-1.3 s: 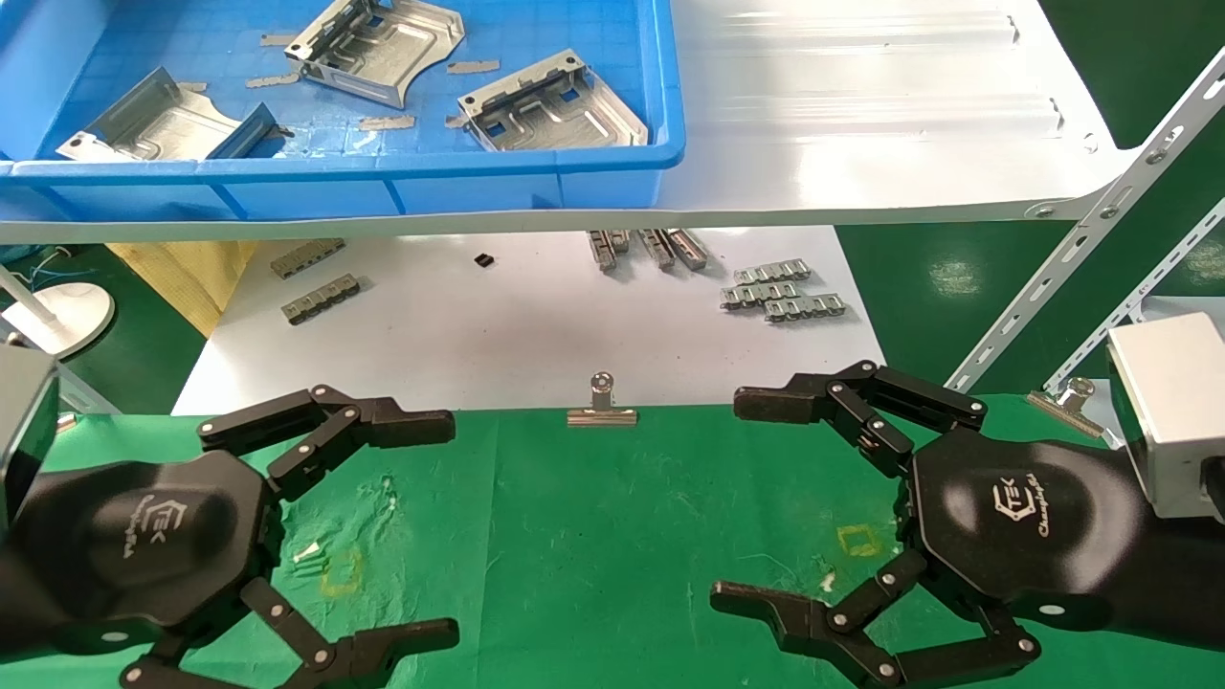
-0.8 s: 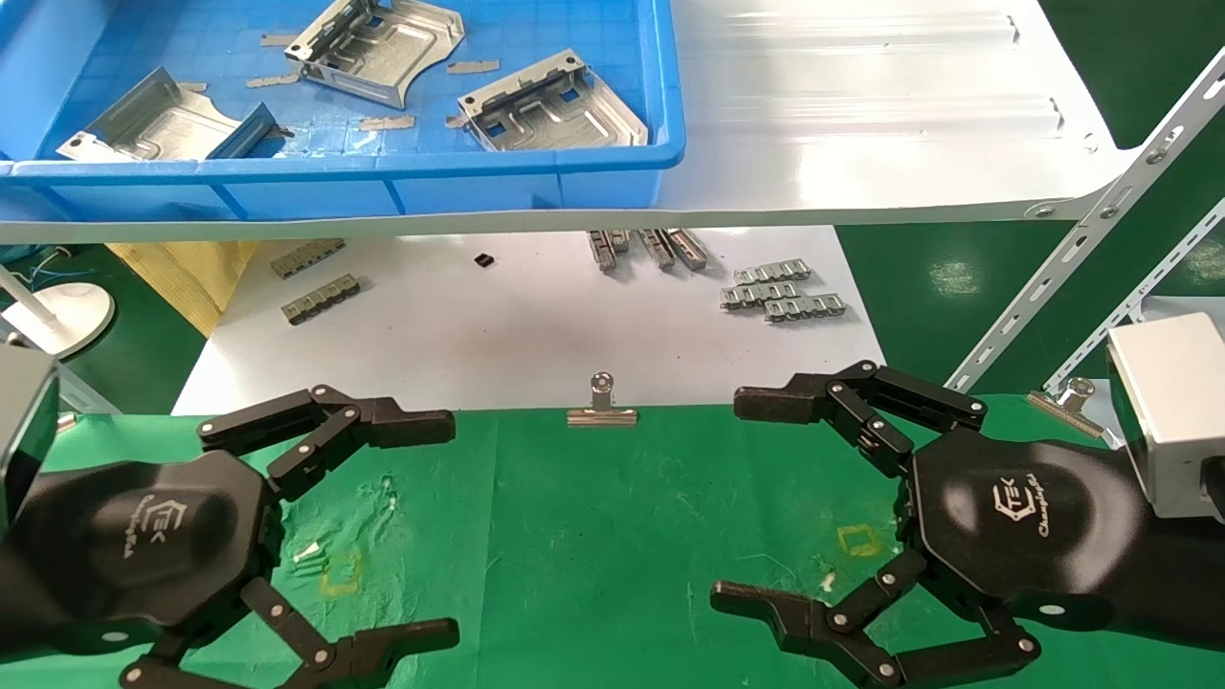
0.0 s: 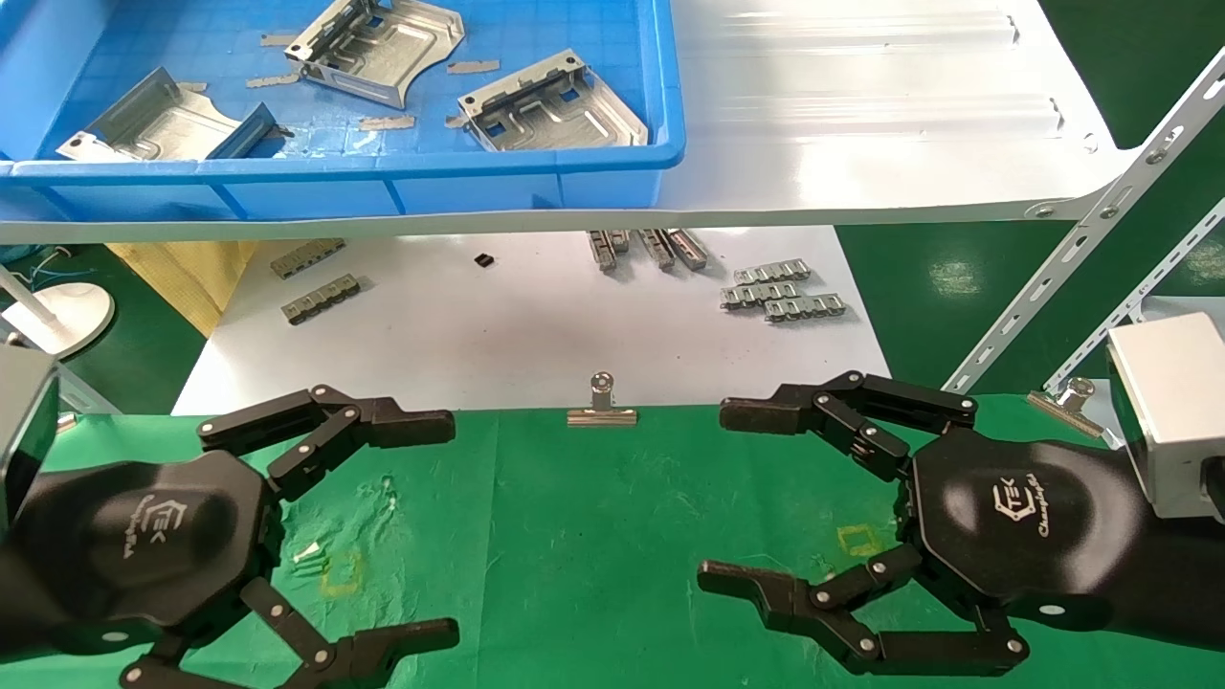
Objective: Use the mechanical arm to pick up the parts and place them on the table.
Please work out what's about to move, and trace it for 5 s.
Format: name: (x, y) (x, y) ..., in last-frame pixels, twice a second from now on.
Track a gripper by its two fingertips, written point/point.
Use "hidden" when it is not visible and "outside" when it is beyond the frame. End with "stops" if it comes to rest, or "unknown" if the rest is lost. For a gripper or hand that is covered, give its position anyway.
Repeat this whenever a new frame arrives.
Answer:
stamped silver metal bracket: (377, 46) (377, 46) (377, 46) (377, 46) (377, 46) (377, 46) (377, 46) (372, 43) (381, 20) (396, 94) (398, 281)
robot's left gripper: (452, 606)/(448, 436) (452, 606)/(448, 436) (452, 607)/(448, 436) (454, 496)/(436, 341) (454, 59)/outside outside outside outside outside outside (411, 315)/(408, 299)
robot's right gripper: (715, 581)/(724, 413) (697, 538)/(704, 442) (691, 502)/(694, 473) (691, 492)/(692, 482) (691, 492)/(692, 482) (691, 492)/(692, 481) (692, 510)/(695, 465) (702, 554)/(710, 431) (719, 588)/(728, 409) (725, 597)/(733, 404) (725, 597)/(733, 403)

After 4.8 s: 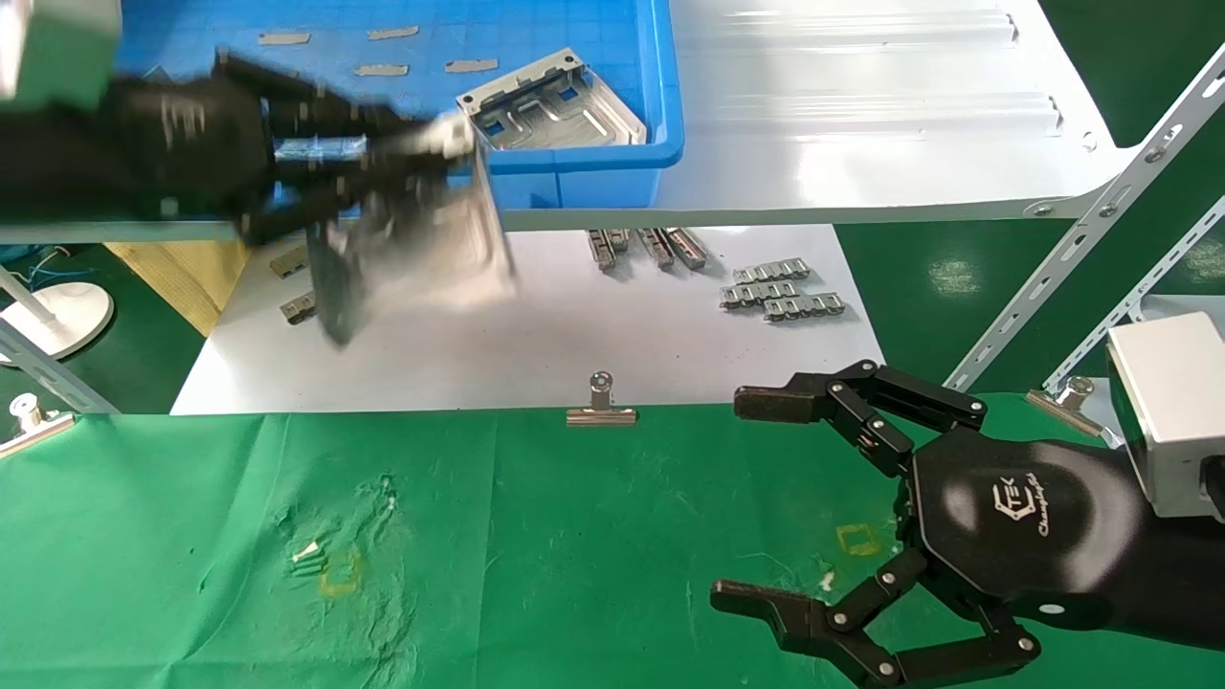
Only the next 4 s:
stamped silver metal bracket: (408, 230) (383, 358) (359, 486) (344, 563) stops
robot's left gripper: (422, 163)/(418, 147) (399, 470)/(399, 455) (381, 515)/(382, 501) (380, 493)/(377, 468) (367, 488)/(353, 435) (383, 486)/(361, 404) (405, 478)/(381, 381) (425, 493)/(406, 378) (446, 568)/(437, 415)

